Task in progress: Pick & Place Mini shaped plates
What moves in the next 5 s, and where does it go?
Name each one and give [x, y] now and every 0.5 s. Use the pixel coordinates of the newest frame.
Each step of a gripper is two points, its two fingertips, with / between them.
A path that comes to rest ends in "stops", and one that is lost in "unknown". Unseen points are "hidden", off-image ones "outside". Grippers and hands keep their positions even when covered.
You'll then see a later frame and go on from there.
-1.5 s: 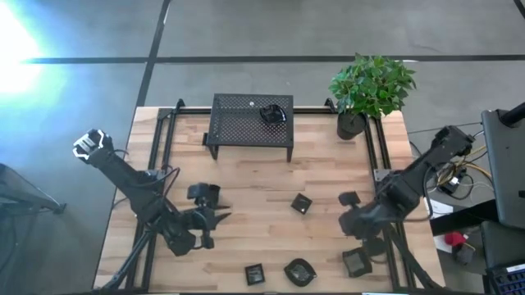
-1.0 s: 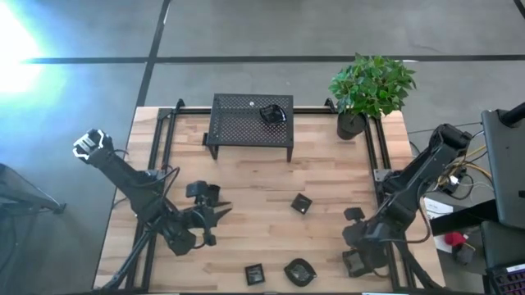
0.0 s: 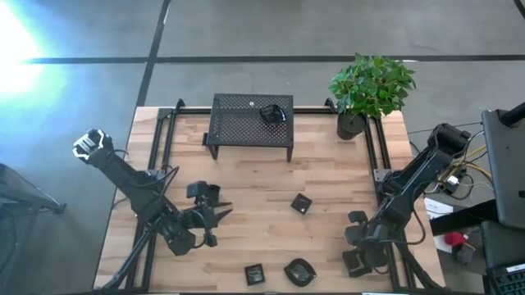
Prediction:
black square bowl: [357, 262] [353, 260] [350, 258] [333, 230] [311, 196] [303, 182] [302, 182] [301, 181] [301, 181] stops
robot's left gripper: [231, 204]/[232, 209] [231, 204]/[232, 209] [231, 204]/[232, 209] [233, 203]/[234, 208] [250, 202]/[251, 206] [272, 188]/[274, 192] [290, 188]/[293, 192] [290, 175]/[293, 179] [291, 173]/[293, 176] [292, 173]/[292, 173] [290, 171]/[290, 171]
robot's right gripper: [356, 251]/[355, 248] [355, 251]/[354, 248] [350, 251]/[350, 251] [336, 222]/[336, 222] [319, 183]/[319, 183] [312, 174]/[312, 174] [311, 174]/[311, 174] [311, 174]/[311, 174] [311, 174]/[311, 174] [311, 174]/[311, 174] [308, 178]/[312, 173]

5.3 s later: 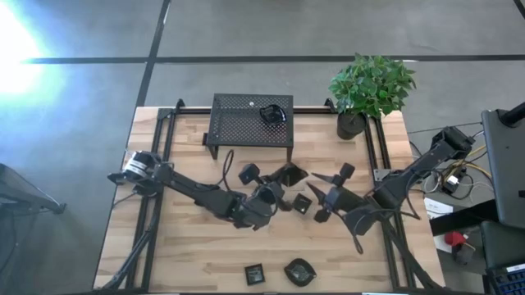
black square bowl: [292, 175] [260, 167] [231, 175] [220, 184] [211, 191] stops
robot's left gripper: [283, 167]/[283, 167] [252, 161]/[252, 161] [221, 171]/[221, 171] [203, 181]/[203, 181] [201, 189]/[201, 189] [202, 190]/[202, 190] [202, 191]/[202, 191] [200, 191]/[204, 192] [201, 190]/[205, 191] [219, 189]/[223, 192] [232, 193]/[234, 198]
robot's right gripper: [308, 183]/[313, 174] [309, 188]/[314, 179] [309, 188]/[314, 179] [309, 188]/[314, 179] [309, 188]/[314, 179] [309, 188]/[314, 179] [309, 188]/[314, 179] [309, 188]/[314, 179] [309, 188]/[314, 179] [308, 191]/[312, 182] [308, 229]/[307, 221]

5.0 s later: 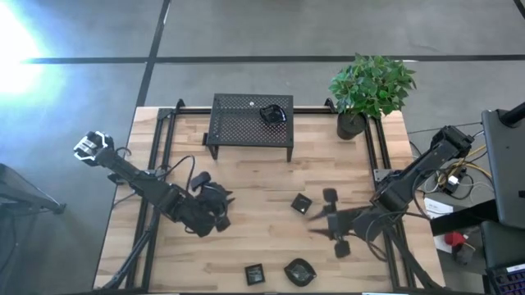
black leaf-shaped dish: [300, 272] [300, 272] [300, 272] [300, 272] [300, 272] [300, 272] [301, 271] [301, 269] [302, 268] [303, 264] [297, 229]
robot's right gripper: [308, 229]/[307, 221] [318, 238]/[316, 231] [317, 251]/[316, 244] [308, 261]/[307, 255] [301, 263]/[299, 257] [300, 262]/[299, 256] [300, 262]/[298, 256] [299, 262]/[298, 256] [299, 260]/[299, 260] [301, 256]/[301, 256] [294, 221]/[294, 221]

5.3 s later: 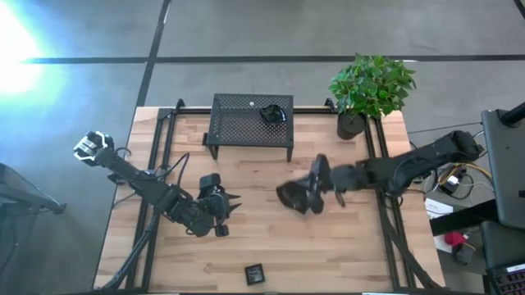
black leaf-shaped dish: [292, 195] [288, 153] [275, 125] [272, 114] stops
robot's left gripper: [240, 197]/[241, 202] [240, 197]/[241, 202] [240, 197]/[241, 202] [240, 197]/[241, 202] [240, 197]/[241, 203] [240, 197]/[241, 203] [240, 197]/[241, 203] [238, 194]/[240, 199] [233, 187]/[235, 193] [239, 214]/[239, 220] [250, 246]/[250, 251]
robot's right gripper: [293, 185]/[293, 185] [292, 144]/[292, 144] [281, 116]/[281, 116] [276, 106]/[276, 106] [277, 106]/[277, 106] [277, 106]/[277, 106] [275, 108]/[278, 104] [279, 104]/[281, 100] [284, 147]/[284, 143] [291, 180]/[290, 176] [294, 193]/[293, 189]

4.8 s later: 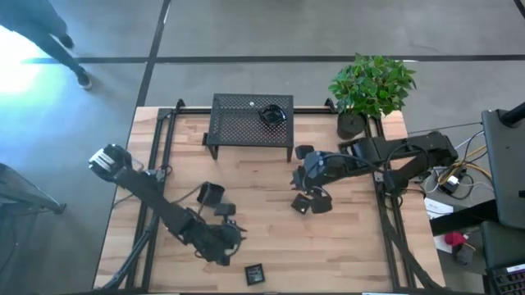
small black square dish: [254, 275] [254, 275] [254, 275] [254, 274] [253, 273] [252, 272] [251, 271] [253, 240] [255, 209] [256, 196] [255, 193]
robot's left gripper: [246, 231]/[245, 237] [252, 259]/[251, 264] [253, 262]/[252, 268] [251, 262]/[251, 267] [252, 263]/[252, 268] [254, 269]/[254, 271] [253, 266]/[253, 266] [252, 233]/[252, 233] [253, 202]/[253, 202] [251, 190]/[251, 190] [250, 187]/[250, 187]
robot's right gripper: [293, 189]/[292, 185] [296, 197]/[295, 193] [296, 197]/[295, 194] [297, 197]/[295, 194] [297, 197]/[296, 194] [297, 197]/[296, 194] [298, 198]/[297, 195] [302, 208]/[300, 205] [296, 211]/[294, 206] [271, 196]/[271, 188] [265, 195]/[265, 188]

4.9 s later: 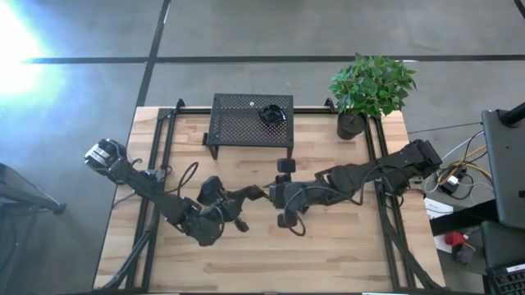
small black square dish: [254, 193] [255, 193] [257, 194] [258, 195] [281, 192] [290, 194] [295, 198] [300, 201] stops
robot's right gripper: [265, 195]/[265, 188] [263, 195]/[263, 188] [263, 190]/[263, 190] [264, 190]/[264, 190] [283, 185]/[283, 185] [301, 197]/[301, 197] [300, 200]/[300, 200] [302, 200]/[302, 200] [307, 201]/[307, 201] [306, 202]/[307, 199] [308, 200]/[309, 196]

